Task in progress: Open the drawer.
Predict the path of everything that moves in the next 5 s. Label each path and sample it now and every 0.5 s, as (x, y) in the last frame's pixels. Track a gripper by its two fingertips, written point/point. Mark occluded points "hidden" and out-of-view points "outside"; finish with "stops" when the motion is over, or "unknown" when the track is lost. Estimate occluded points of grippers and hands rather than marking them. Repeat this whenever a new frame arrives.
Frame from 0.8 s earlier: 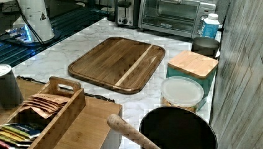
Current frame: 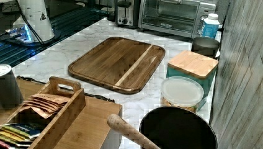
black robot gripper: outside outside (96, 22)/(112, 20) (87, 32)/(105, 28) (73, 49)/(93, 42) (63, 72)/(80, 60) (61, 79)/(80, 68) (60, 82)/(82, 74) (59, 89)/(82, 82) (57, 94)/(82, 88) (52, 92)/(78, 86)

